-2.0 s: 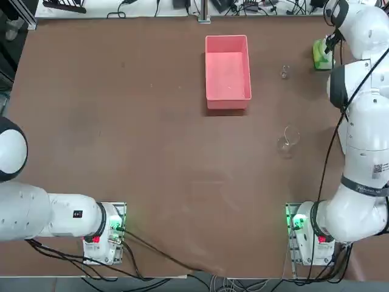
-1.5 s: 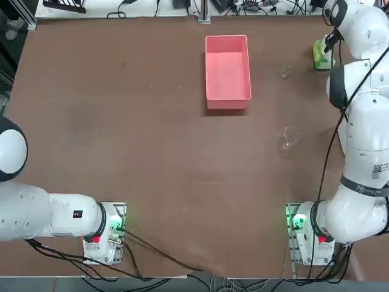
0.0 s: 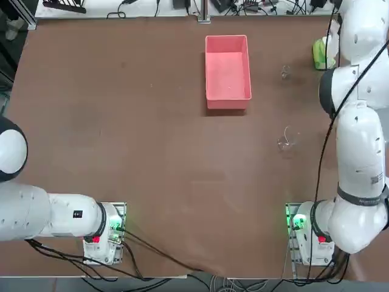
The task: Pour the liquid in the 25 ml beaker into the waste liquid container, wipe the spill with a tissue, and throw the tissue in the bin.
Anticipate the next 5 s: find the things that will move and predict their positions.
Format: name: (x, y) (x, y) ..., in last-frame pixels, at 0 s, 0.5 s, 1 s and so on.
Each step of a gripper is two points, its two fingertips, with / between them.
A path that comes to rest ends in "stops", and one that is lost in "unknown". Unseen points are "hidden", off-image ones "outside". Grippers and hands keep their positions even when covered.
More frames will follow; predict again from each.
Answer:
white tissue: (332, 41) (327, 44) (309, 40) (284, 44) (265, 50) (261, 54) (257, 57) (255, 59) (254, 61) (254, 63) (253, 65)
right gripper: (337, 33)/(339, 34) (327, 33)/(329, 35) (303, 29)/(305, 30) (278, 35)/(280, 36) (264, 42)/(266, 43) (260, 45)/(262, 47) (256, 48)/(258, 50) (254, 51)/(256, 53) (253, 53)/(254, 55) (251, 55)/(253, 57) (249, 57)/(251, 59)

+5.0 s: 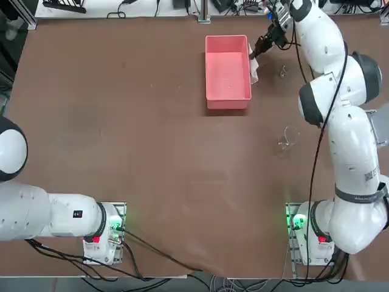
right gripper: (249, 57)/(251, 59) (249, 61)/(251, 62) (249, 64)/(250, 66) (249, 66)/(250, 68) (249, 69)/(250, 71) (249, 71)/(250, 73) (248, 71)/(250, 73) (248, 70)/(250, 72) stops

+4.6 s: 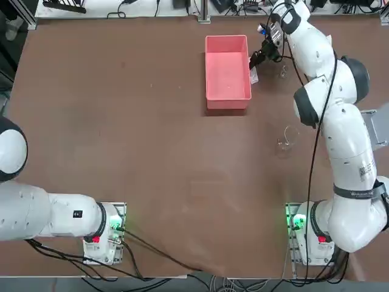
white tissue: (252, 72) (252, 72) (252, 72) (252, 68) (251, 64) (253, 56) (264, 47) (277, 39) (284, 38) stops
right gripper: (248, 69)/(250, 71) (248, 68)/(250, 70) (248, 66)/(250, 68) (248, 63)/(250, 64) (247, 59)/(249, 61) (252, 53)/(254, 55) (263, 45)/(265, 46) (277, 36)/(278, 38) (283, 34)/(284, 36) stops

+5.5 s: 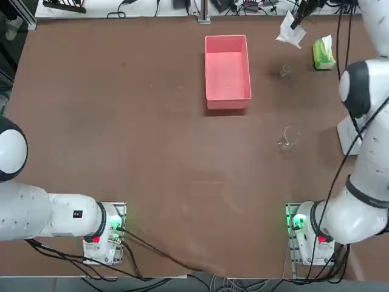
white tissue: (291, 32) (308, 32) (331, 47) (343, 77) (352, 92) (360, 102) (369, 112) hidden hidden hidden hidden
right gripper: (291, 27)/(293, 29) (308, 26)/(311, 28) (330, 44)/(332, 45) (342, 73)/(345, 74) (351, 88)/(354, 89) (360, 100)/(362, 101) (368, 111)/(371, 112) (371, 114)/(376, 116) (371, 115)/(381, 117) (372, 102)/(384, 104) (365, 63)/(382, 61)

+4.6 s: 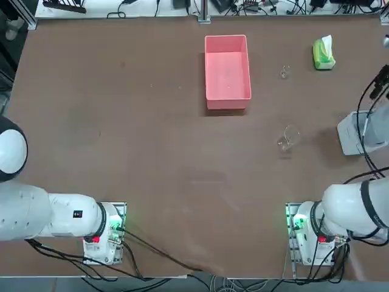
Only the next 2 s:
right gripper: (372, 98)/(385, 100) (363, 51)/(381, 49) outside outside outside

